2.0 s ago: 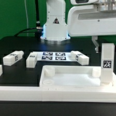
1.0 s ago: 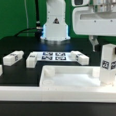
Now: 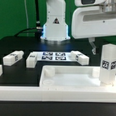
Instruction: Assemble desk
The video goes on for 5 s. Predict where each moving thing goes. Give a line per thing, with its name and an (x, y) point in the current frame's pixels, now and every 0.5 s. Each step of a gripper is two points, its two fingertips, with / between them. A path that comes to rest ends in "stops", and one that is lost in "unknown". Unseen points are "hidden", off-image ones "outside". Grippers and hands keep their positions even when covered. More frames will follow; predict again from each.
gripper: (99, 53)/outside (100, 54)/outside (104, 53)/outside (105, 53)/(115, 51) (103, 52)/(115, 52) (103, 52)/(114, 53) (100, 52)/outside (96, 53)/outside (99, 55)/outside (101, 55)/outside (105, 54)/(114, 53)

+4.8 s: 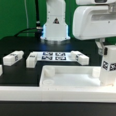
gripper: (105, 54)/(115, 53) (104, 54)/(115, 53) (103, 53)/(114, 54) (105, 53)/(115, 55) (98, 53)/outside (97, 57)/outside (99, 56)/outside (104, 55)/outside (107, 55)/(115, 54) (105, 55)/outside (105, 54)/(115, 55)

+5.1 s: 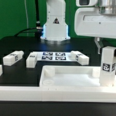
gripper: (105, 54)/(115, 56) (101, 54)/outside (98, 56)/outside (100, 56)/outside (104, 56)/(115, 54) (106, 56)/(114, 54) (105, 55)/(115, 55) (105, 55)/outside (105, 54)/outside (99, 54)/outside (103, 56)/outside

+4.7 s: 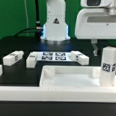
white desk leg: (108, 67) (108, 67) (108, 67) (108, 67) (108, 67) (104, 67) (102, 66) stops
white desk top: (78, 80) (78, 80) (78, 80) (78, 80) (78, 80) (74, 77) (72, 77) stops
gripper: (100, 55)/outside (104, 56)/outside (104, 57)/outside (108, 56)/(115, 54) (105, 55)/(115, 55) (100, 55)/(112, 56) (97, 55)/(108, 56) (95, 51)/outside (90, 45)/(113, 46) (90, 45)/(114, 46) (91, 50)/(111, 50)

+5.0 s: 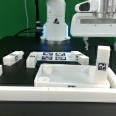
white desk leg: (80, 58) (80, 58) (80, 58) (80, 58) (80, 58) (80, 58) (80, 58) (80, 58) (79, 58) (77, 54) (72, 40)
gripper: (91, 50)/(111, 50) (89, 52)/(107, 52) (83, 54)/(101, 53) (79, 52)/(95, 51) (77, 52)/(93, 51) (75, 55)/(89, 53) (76, 57)/(90, 55) (76, 61)/(90, 59) (79, 60)/(86, 59) (77, 57)/(84, 56) (71, 41)/(78, 40)

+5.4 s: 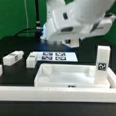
white desk leg: (71, 41) (71, 34) (69, 36) (67, 41) (64, 43) (62, 45) (55, 48) (47, 51) (45, 54) (48, 57) (48, 58)
gripper: (69, 42)/(77, 41) (69, 30)/(78, 29) (66, 31)/(76, 30) (63, 32)/(74, 31) (60, 33)/(71, 33) (56, 36)/(67, 35) (50, 36)/(61, 36) (43, 37)/(55, 37) (39, 39)/(50, 40) (44, 43)/(55, 44) (43, 44)/(54, 45)

